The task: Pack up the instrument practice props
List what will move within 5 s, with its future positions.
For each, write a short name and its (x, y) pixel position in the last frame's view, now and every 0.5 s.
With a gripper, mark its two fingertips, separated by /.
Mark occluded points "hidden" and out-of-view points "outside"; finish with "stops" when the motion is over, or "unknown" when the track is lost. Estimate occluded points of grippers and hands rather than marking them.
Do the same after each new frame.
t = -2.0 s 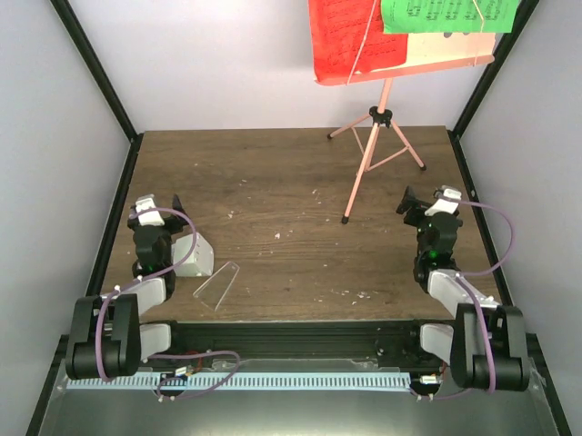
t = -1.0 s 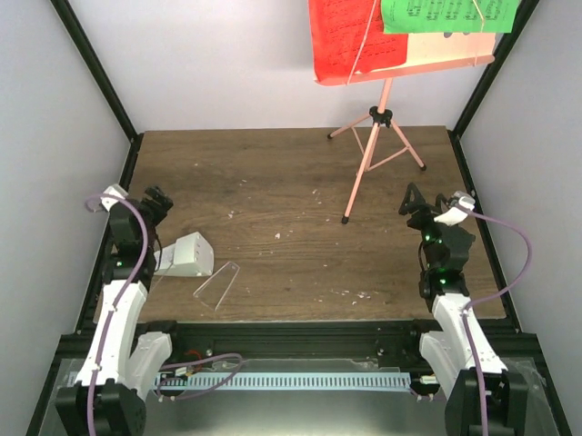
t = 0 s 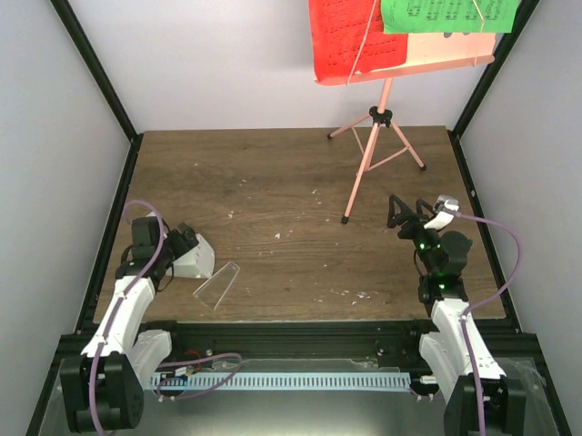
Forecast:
white metronome: (188, 258) (201, 259) (233, 270) (238, 272) (238, 272) (239, 271) (240, 267) (240, 268) (239, 269) (238, 267) (262, 246)
clear plastic metronome cover: (216, 286) (222, 292) (224, 298) (225, 300) (225, 300) (224, 300) (218, 303) stops
robot's left gripper: (167, 248)/(193, 231) (189, 240)/(207, 230) (231, 243)/(247, 240) (230, 227)/(254, 224) (190, 257)/(211, 239) (205, 259)/(223, 245) (237, 235)/(259, 229) (242, 237)/(269, 241) (239, 239)/(262, 245) (240, 239)/(260, 244) (257, 212)/(276, 216)

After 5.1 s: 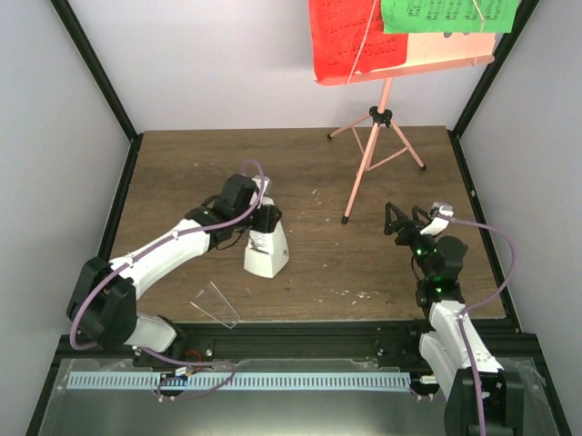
white metronome: (266, 243) (284, 243) (289, 244) stops
robot's left gripper: (261, 210)/(280, 214) (274, 209)/(292, 216) (285, 213)/(307, 226) (243, 185)/(273, 193) (227, 231)/(255, 229) (253, 228)/(270, 230) (238, 189)/(263, 197) (227, 177)/(257, 186) (224, 180)/(254, 189) stops
robot's right gripper: (388, 204)/(414, 207) (388, 206)/(413, 210) (388, 206)/(413, 210) (382, 211)/(403, 218) (334, 245)/(348, 249) (324, 256)/(337, 248) (319, 238)/(331, 215) (283, 233)/(294, 202) (276, 232)/(290, 204) (278, 236)/(293, 208) (278, 238)/(291, 212)

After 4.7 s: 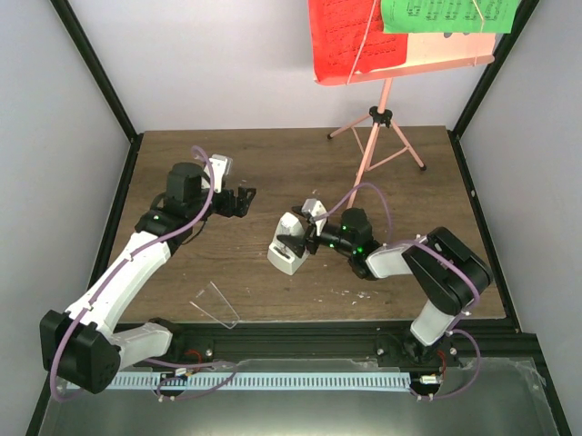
robot's left gripper: (225, 182)/(255, 191) (229, 183)/(258, 193) (264, 201)/(280, 210) (280, 214)/(291, 221) (286, 219)/(295, 225) (276, 208)/(293, 221) (277, 212)/(296, 234) (278, 222)/(296, 240) (279, 225)/(293, 238) stops
robot's right gripper: (277, 237)/(292, 210) (278, 236)/(290, 214) (279, 235)/(289, 216) (280, 234)/(289, 217) (279, 235)/(291, 215) (281, 238)/(296, 212) (304, 241)/(325, 209) (316, 236)/(342, 209) (317, 233)/(344, 208) stops

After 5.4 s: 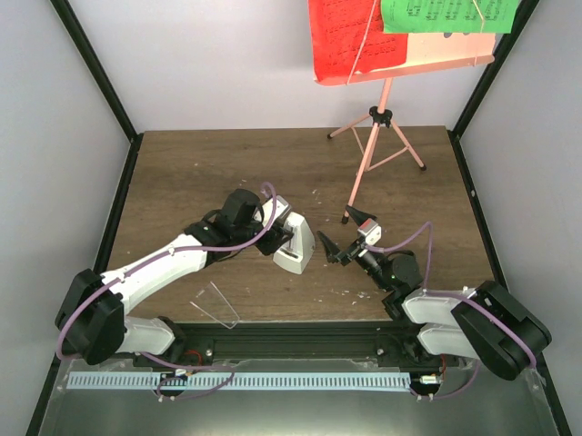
clear plastic metronome cover: (216, 305) (216, 305) (216, 305) (216, 305) (216, 305) (214, 305) (214, 302) (237, 289) (253, 290) (264, 291) (265, 291)
robot's left gripper: (283, 227)/(292, 236) (283, 226)/(294, 238) (250, 219)/(276, 228) (210, 286)/(230, 277) (208, 287)/(222, 282) (213, 288)/(221, 285) (217, 285)/(217, 285) (245, 268)/(245, 267) (266, 279)/(266, 278) (267, 274)/(268, 273) (267, 274)/(267, 273)
robot's right gripper: (318, 232)/(346, 207) (318, 232)/(346, 207) (320, 225)/(349, 204) (317, 226)/(344, 210) (317, 228)/(345, 212) (318, 228)/(345, 212) (324, 226)/(353, 211) (317, 245)/(338, 217) (279, 300)/(288, 255) (263, 316)/(269, 275) (259, 318)/(262, 288)

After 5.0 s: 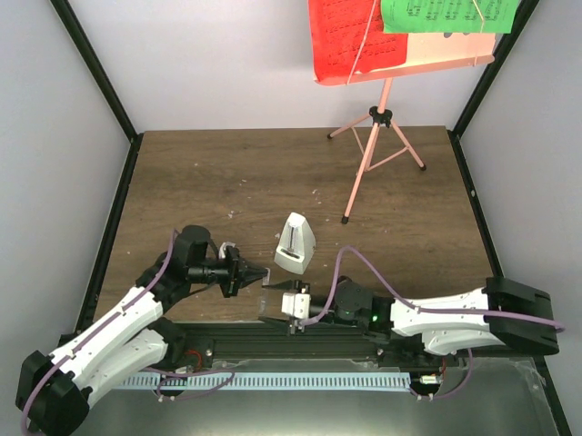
clear plastic metronome cover: (265, 291) (265, 291) (270, 289) (300, 272) (332, 255) (328, 250) (331, 239) (338, 237) (327, 244) (317, 240) (313, 241)
robot's left gripper: (267, 274)/(268, 273) (267, 274)/(267, 273) (262, 287)/(267, 263) (245, 253)/(258, 240) (267, 250)/(281, 253) (276, 250)/(290, 254) (293, 260)/(305, 266) (277, 207)/(293, 215) (234, 188)/(256, 194) (225, 187)/(248, 194) (225, 189)/(248, 195)
robot's right gripper: (259, 318)/(262, 288) (256, 315)/(260, 286) (257, 308)/(262, 284) (287, 280)/(299, 262) (330, 246)/(346, 240) (315, 240)/(330, 234) (319, 229)/(335, 223) (338, 224)/(355, 219) (314, 244)/(330, 234) (304, 231)/(321, 224) (301, 234)/(318, 227)

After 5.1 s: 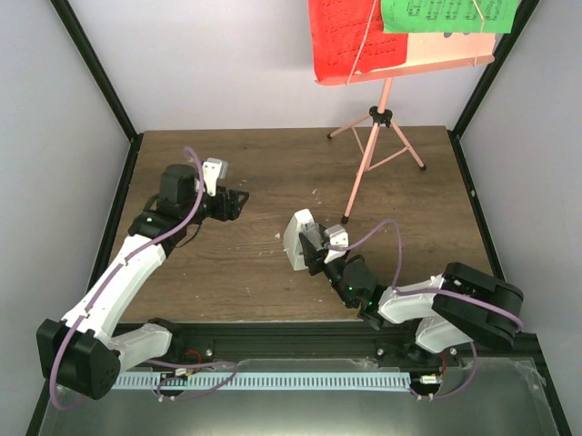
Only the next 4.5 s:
clear plastic metronome cover: (312, 242) (312, 241) (311, 241) (311, 241) (309, 240) (302, 237) stops
robot's left gripper: (225, 189)/(248, 195) (225, 189)/(248, 195) (225, 190)/(248, 196) (225, 191)/(248, 196) (225, 191)/(248, 196) (225, 191)/(248, 197) (230, 188)/(257, 199) (285, 193)/(303, 216) (297, 212)/(308, 229) (296, 212)/(305, 225)
robot's right gripper: (301, 234)/(317, 227) (300, 234)/(317, 227) (300, 233)/(317, 226) (299, 233)/(317, 226) (297, 236)/(316, 227) (287, 243)/(316, 228) (310, 246)/(339, 222) (344, 216)/(369, 206) (343, 230)/(364, 215) (349, 232)/(372, 218)

